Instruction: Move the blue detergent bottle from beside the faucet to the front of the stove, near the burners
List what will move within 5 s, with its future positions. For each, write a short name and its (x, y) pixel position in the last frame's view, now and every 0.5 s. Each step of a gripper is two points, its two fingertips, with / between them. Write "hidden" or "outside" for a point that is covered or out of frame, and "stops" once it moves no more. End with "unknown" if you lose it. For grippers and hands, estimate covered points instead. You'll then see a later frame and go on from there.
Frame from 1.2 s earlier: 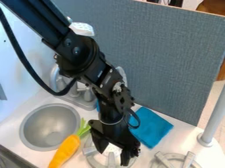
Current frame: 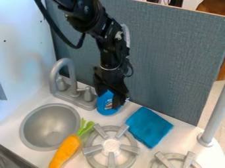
blue detergent bottle: (109, 98) (109, 98) (109, 98) (109, 98) (110, 98) (110, 99) (107, 89) (103, 82) (117, 104) (135, 132) (143, 150)
black robot gripper: (100, 96)/(116, 109) (99, 85)/(112, 98) (99, 76)/(110, 88) (101, 75)/(111, 87) (102, 81)/(111, 91) (103, 85)/(110, 95) (98, 75)/(105, 83) (93, 67)/(99, 74) (105, 89)/(112, 96) (122, 120)/(132, 126) (128, 139)/(141, 144)

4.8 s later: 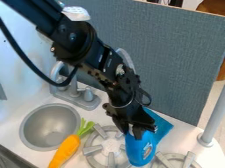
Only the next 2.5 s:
blue detergent bottle: (141, 144) (146, 156) (145, 165) (139, 167) (133, 167) (128, 167)
black robot gripper: (126, 134)/(138, 140) (130, 146)/(144, 151) (130, 156)/(144, 161) (124, 166)/(138, 167) (118, 164)/(134, 167) (115, 167)/(130, 167)

